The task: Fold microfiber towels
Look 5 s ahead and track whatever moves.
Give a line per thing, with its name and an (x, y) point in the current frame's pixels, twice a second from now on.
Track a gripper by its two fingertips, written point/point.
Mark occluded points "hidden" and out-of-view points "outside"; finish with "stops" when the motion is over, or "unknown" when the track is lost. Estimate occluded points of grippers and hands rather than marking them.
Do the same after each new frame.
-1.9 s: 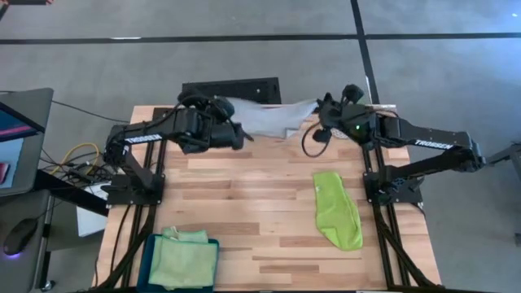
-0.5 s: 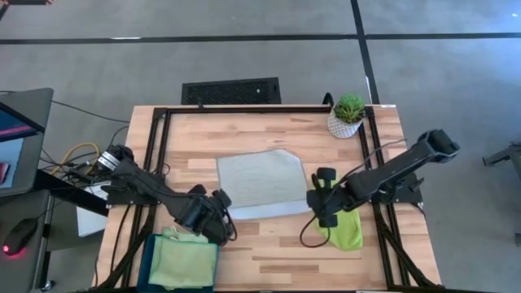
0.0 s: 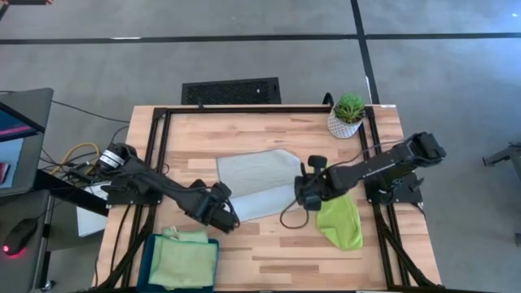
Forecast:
light grey microfiber towel: (262, 185) (263, 177) (262, 176) (262, 175) (261, 174) (261, 174) (260, 173) (257, 171) (251, 171) (244, 173) (241, 177)
robot's left gripper: (218, 202)/(218, 202) (219, 178)/(219, 178) (219, 167)/(220, 167) (217, 160)/(222, 164) (217, 173)/(224, 178) (217, 183)/(224, 187) stops
robot's right gripper: (305, 180)/(305, 179) (296, 151)/(296, 151) (298, 145)/(298, 144) (297, 148)/(298, 141) (305, 183)/(301, 174) (303, 189)/(300, 181) (305, 188)/(302, 180) (298, 173)/(297, 172) (270, 172)/(270, 172) (251, 171)/(251, 171) (233, 179)/(233, 179)

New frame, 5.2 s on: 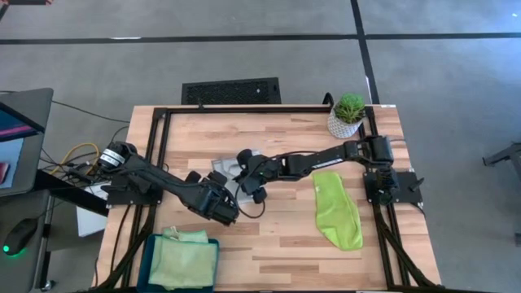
light grey microfiber towel: (239, 178) (239, 178) (239, 178) (239, 178) (239, 178) (239, 178) (239, 178) (234, 182) (218, 205) (204, 228) (196, 243)
robot's left gripper: (213, 184)/(220, 189) (213, 185)/(220, 190) (213, 186)/(219, 191) (233, 193)/(238, 200) (240, 198)/(242, 206) (240, 195)/(242, 203) (242, 195)/(244, 202) (239, 200)/(239, 200) (221, 211)/(221, 211) (198, 237)/(198, 237) (186, 258)/(186, 258)
robot's right gripper: (233, 179)/(233, 179) (234, 183)/(232, 178) (236, 191)/(231, 179) (263, 195)/(258, 181) (270, 204)/(265, 190) (269, 203)/(263, 189) (268, 202)/(263, 188) (268, 198)/(263, 184) stops

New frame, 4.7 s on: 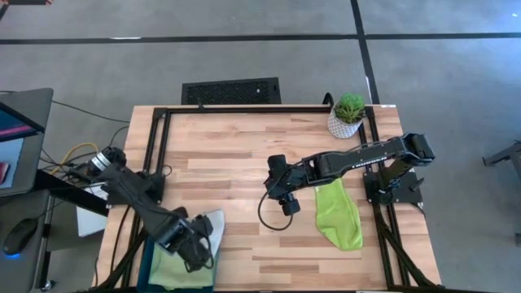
light grey microfiber towel: (200, 234) (194, 248) (191, 254) (190, 256) (189, 259) stops
lime green microfiber towel: (337, 212) (337, 212) (337, 212) (337, 212) (337, 212) (337, 212) (337, 212) (329, 209) (310, 199) stops
robot's left gripper: (193, 243)/(193, 243) (188, 272)/(188, 272) (180, 287)/(180, 287) (181, 286)/(182, 288) (178, 284)/(183, 291) (214, 251)/(218, 259) (221, 242)/(226, 249) (224, 239)/(228, 246) (225, 236)/(229, 244) (243, 220)/(247, 229) (285, 218)/(284, 226)
robot's right gripper: (269, 197)/(264, 183) (269, 197)/(265, 183) (270, 204)/(265, 190) (269, 206)/(264, 192) (273, 205)/(267, 191) (308, 201)/(305, 187) (324, 196)/(326, 184) (306, 195)/(307, 183) (277, 180)/(277, 167) (289, 187)/(288, 174) (311, 213)/(308, 197)

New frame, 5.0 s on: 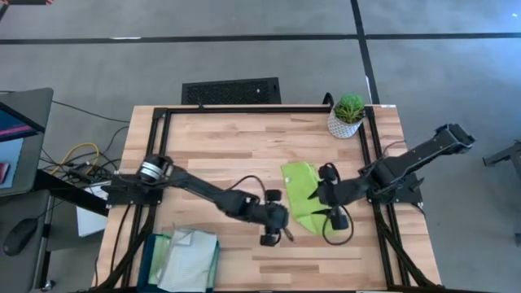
lime green microfiber towel: (310, 199) (310, 199) (310, 199) (308, 200) (303, 203) (295, 196) (290, 177) (298, 164) (293, 155) stops
robot's left gripper: (285, 218)/(284, 226) (296, 213)/(295, 221) (300, 216)/(299, 224) (299, 218)/(299, 223) (293, 214)/(293, 214) (291, 183)/(291, 183) (290, 158)/(290, 158) (299, 139)/(299, 139) stops
robot's right gripper: (311, 213)/(308, 197) (315, 216)/(311, 200) (315, 215)/(311, 200) (315, 215)/(312, 200) (317, 214)/(314, 199) (313, 214)/(310, 199) (308, 212)/(306, 197) (301, 198)/(303, 184) (295, 183)/(302, 172) (299, 173)/(308, 163) (300, 172)/(309, 163)

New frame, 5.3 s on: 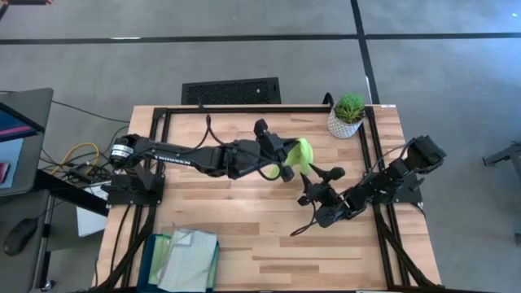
lime green microfiber towel: (294, 158) (290, 162) (290, 167) (292, 161) (284, 150) (292, 127) (287, 138) (278, 157) (271, 167) (264, 171) (266, 167)
robot's left gripper: (299, 139)/(299, 139) (295, 140)/(295, 140) (285, 147)/(285, 147) (268, 143)/(268, 143) (258, 130)/(258, 130) (262, 105)/(262, 105) (255, 124)/(255, 124) (253, 164)/(253, 164) (247, 193)/(247, 193) (243, 186)/(243, 186) (238, 176)/(238, 176)
robot's right gripper: (300, 172)/(310, 163) (303, 175)/(304, 174) (311, 167)/(311, 166) (321, 154)/(321, 154) (317, 151)/(317, 151) (325, 126)/(325, 126) (324, 135)/(324, 135) (319, 172)/(319, 172) (316, 188)/(316, 187) (305, 169)/(306, 169) (293, 151)/(294, 151)

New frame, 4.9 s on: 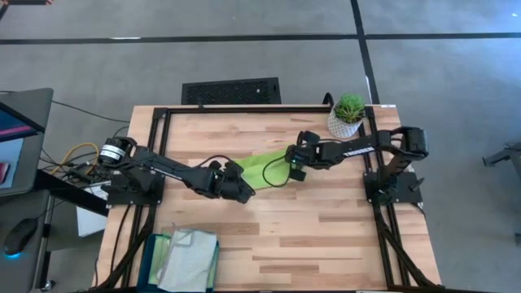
lime green microfiber towel: (265, 168) (266, 166) (267, 164) (269, 162) (269, 162) (269, 162) (269, 162) (269, 162) (265, 160) (256, 160) (249, 160)
robot's left gripper: (240, 178)/(240, 178) (234, 169)/(234, 169) (231, 163)/(234, 165) (231, 164)/(236, 169) (239, 176)/(240, 183) (243, 176)/(244, 183) (242, 175)/(243, 182) (242, 176)/(243, 183) (242, 186)/(243, 193) (234, 188)/(238, 194) (224, 179)/(230, 184)
robot's right gripper: (295, 154)/(296, 153) (294, 148)/(294, 148) (294, 150)/(295, 145) (290, 155)/(293, 143) (294, 187)/(292, 175) (292, 184)/(290, 173) (294, 182)/(293, 171) (295, 180)/(295, 171) (292, 168)/(291, 167) (270, 160)/(270, 160) (253, 159)/(253, 159)

